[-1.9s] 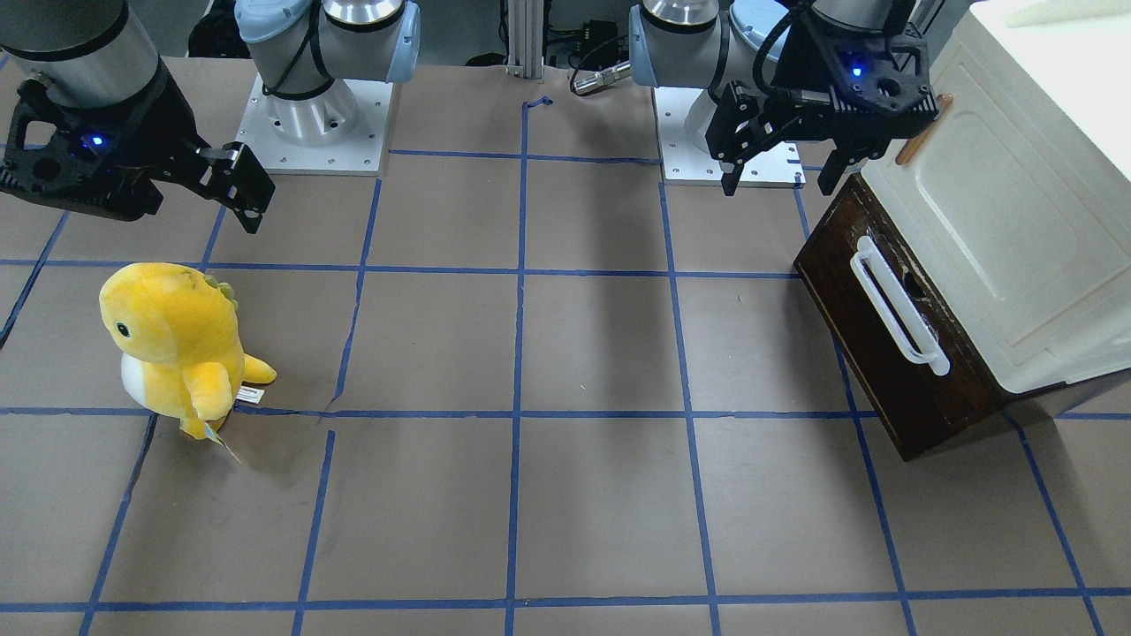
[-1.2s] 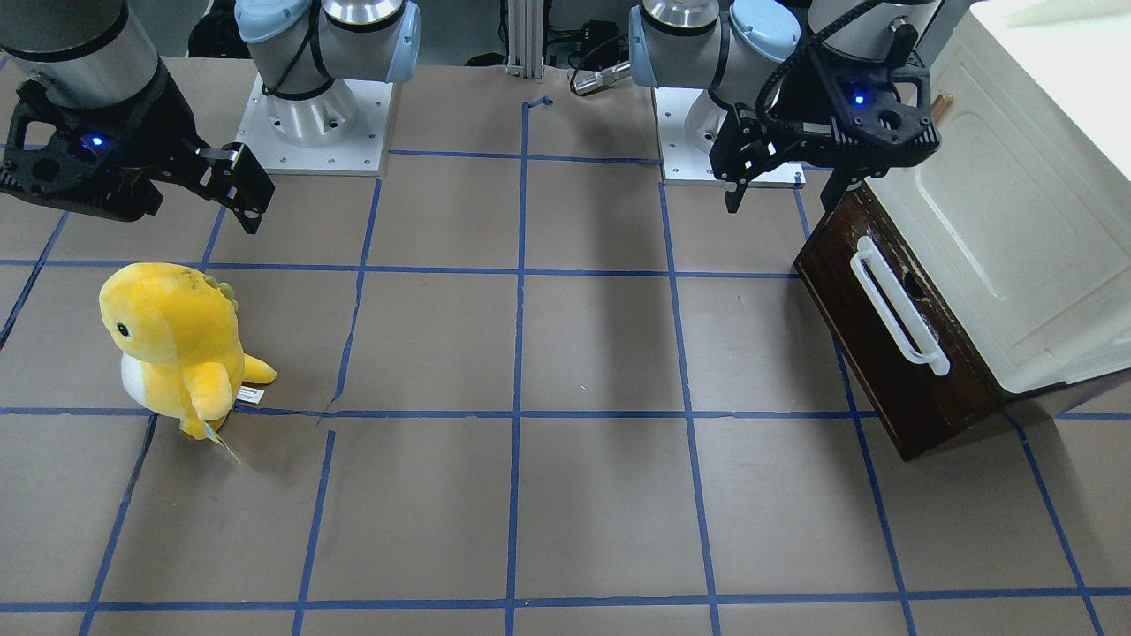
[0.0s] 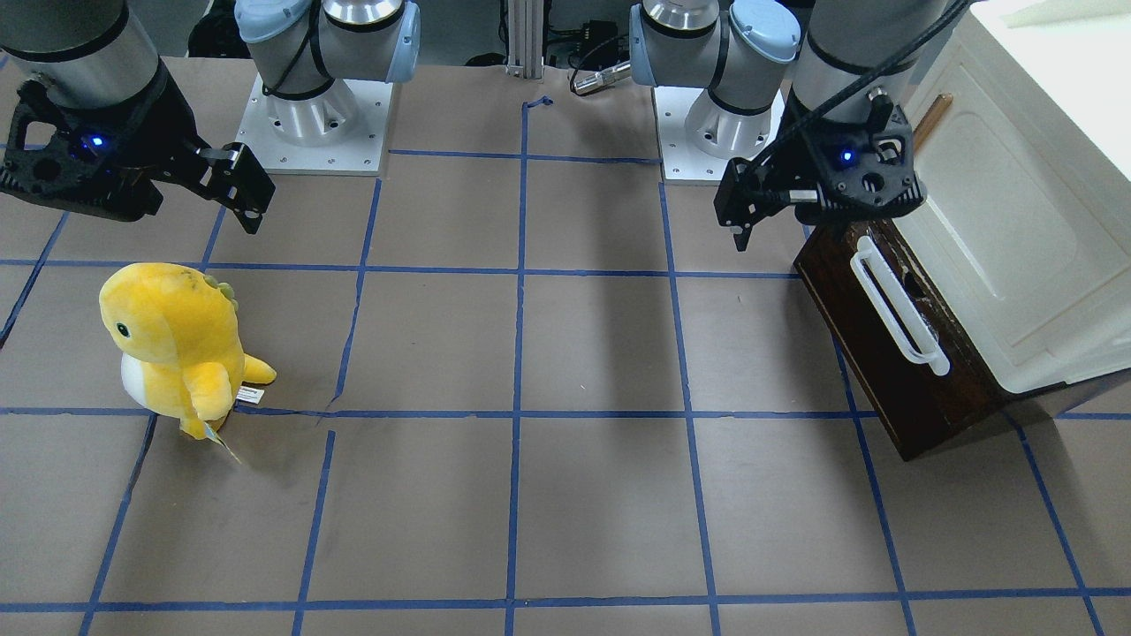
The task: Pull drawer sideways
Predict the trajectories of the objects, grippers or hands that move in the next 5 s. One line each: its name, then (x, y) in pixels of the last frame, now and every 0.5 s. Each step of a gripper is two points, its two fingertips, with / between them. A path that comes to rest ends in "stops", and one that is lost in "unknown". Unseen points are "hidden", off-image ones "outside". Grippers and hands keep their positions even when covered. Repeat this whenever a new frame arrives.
robot's left gripper: (830, 241)/(745, 253) (815, 273)/(741, 301) (841, 277)/(779, 309) (880, 283)/(828, 315) (904, 281)/(861, 313) (915, 284)/(876, 312) (920, 288)/(885, 312) (918, 295)/(886, 315) (914, 299)/(893, 313) stops

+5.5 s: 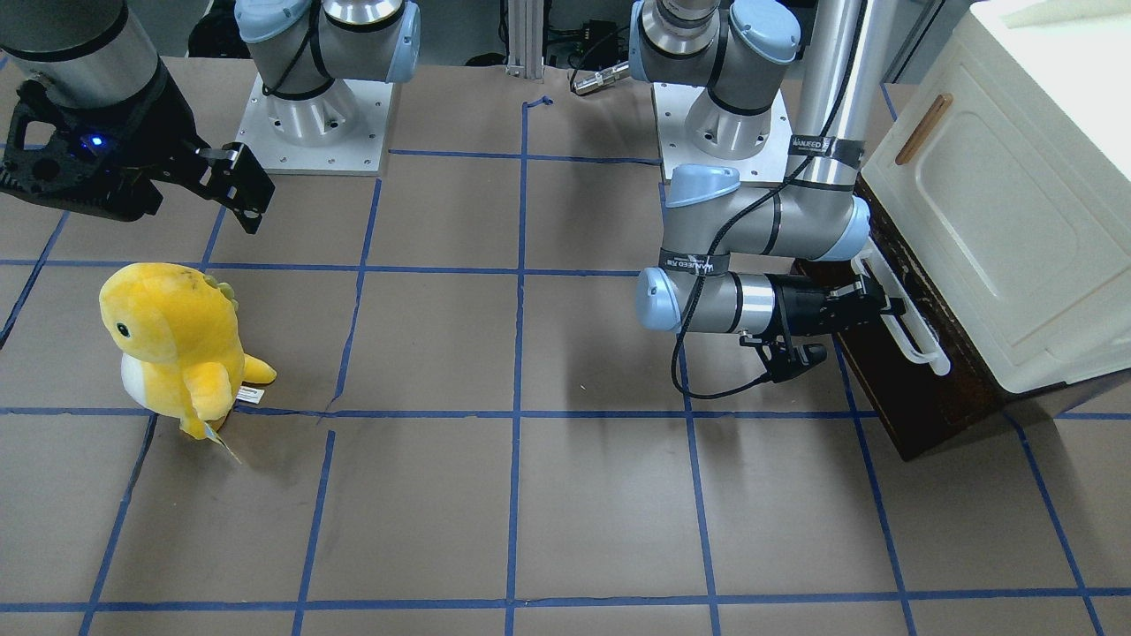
dark brown drawer with white handle: (961, 297) (960, 298) (959, 299) (947, 303) (932, 308) (912, 314) (900, 317) (894, 319) (888, 321) stops
robot's left gripper: (906, 304)/(895, 312) (905, 306)/(896, 312) (903, 310)/(894, 316) (889, 315)/(880, 321) (866, 325)/(857, 330) (847, 332)/(838, 338) (831, 336)/(822, 342) (822, 338)/(813, 343) (827, 327)/(799, 343) (780, 317)/(730, 334) (722, 294)/(651, 295)

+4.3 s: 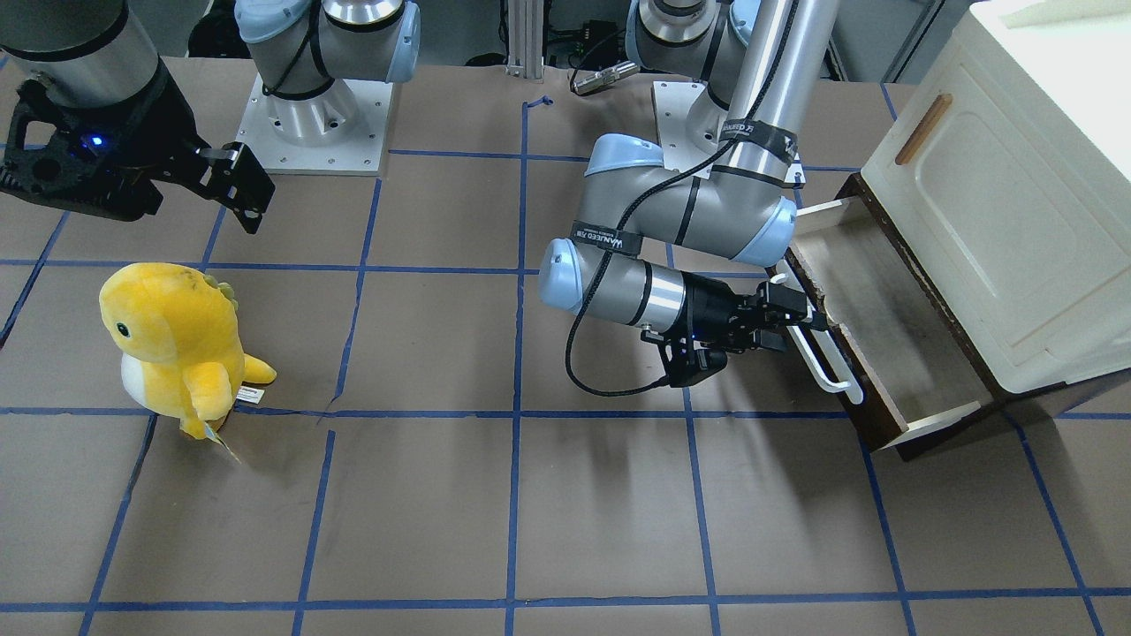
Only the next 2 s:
robot's left gripper: (816, 319)/(773, 341) (725, 315)/(663, 323) (750, 267)/(674, 267) (789, 214)/(712, 212) (802, 199)/(726, 198)

